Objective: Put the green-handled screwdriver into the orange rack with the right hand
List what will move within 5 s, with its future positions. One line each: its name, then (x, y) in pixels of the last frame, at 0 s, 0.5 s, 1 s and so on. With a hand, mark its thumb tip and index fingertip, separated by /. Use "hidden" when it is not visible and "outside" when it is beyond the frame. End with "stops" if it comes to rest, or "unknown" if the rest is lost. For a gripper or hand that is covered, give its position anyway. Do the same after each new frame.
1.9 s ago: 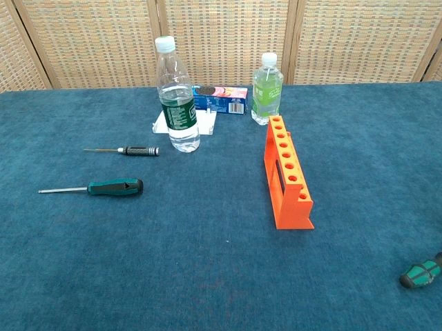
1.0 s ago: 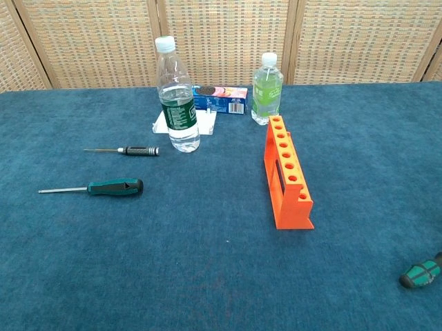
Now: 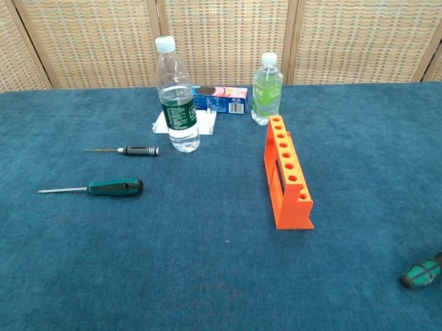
green and black screwdriver: (425, 272) (425, 272) (425, 272) (425, 272) (425, 272) (425, 272) (424, 272) (420, 255) (416, 191) (412, 134) (391, 88)
five-fingered robot hand: outside (441, 268)/(408, 226) (429, 279)/(399, 237) (424, 284)/(398, 244) (426, 287)/(404, 253) (425, 289)/(406, 257) (420, 289)/(408, 262) (413, 272)/(403, 244) (407, 204)/(402, 176) (404, 139)/(406, 112) (389, 69)/(398, 50)

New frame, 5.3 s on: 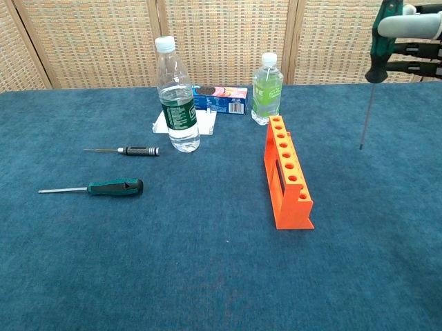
green and black screwdriver: (379, 60) (350, 48) (323, 46) (299, 46) (286, 55) (283, 64) (283, 66) (286, 61) (290, 56) (297, 71) (297, 92)
five-fingered robot hand: (380, 28)/(394, 13) (352, 13)/(361, 4) (324, 11)/(332, 4) (296, 13)/(304, 6) (281, 26)/(288, 19) (279, 36)/(286, 29) (279, 39)/(286, 32) (282, 33)/(288, 27) (287, 27)/(293, 21) (294, 45)/(301, 39) (296, 67)/(303, 62)

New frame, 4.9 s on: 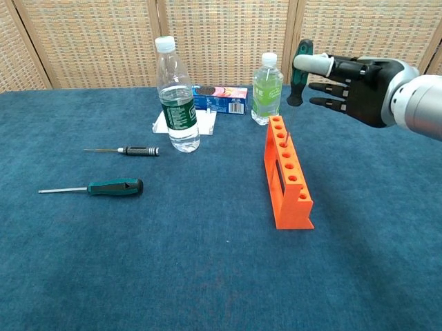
green and black screwdriver: (297, 87) (295, 112) (294, 123) (296, 129) (298, 134) (298, 134) (297, 133) (293, 132) (289, 134) (285, 135) (285, 135)
five-fingered robot hand: (296, 62)/(303, 57) (298, 88)/(305, 82) (298, 102)/(306, 95) (300, 104)/(303, 96) (304, 102)/(300, 93) (307, 97)/(301, 86) (300, 88)/(293, 77) (291, 87)/(283, 76) (289, 89)/(280, 77) (298, 89)/(289, 73) (350, 115)/(338, 79)

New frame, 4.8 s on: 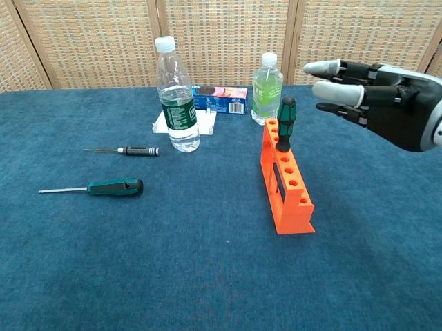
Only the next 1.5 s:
five-fingered robot hand: (314, 89)/(305, 68) (387, 141)/(372, 89) outside outside

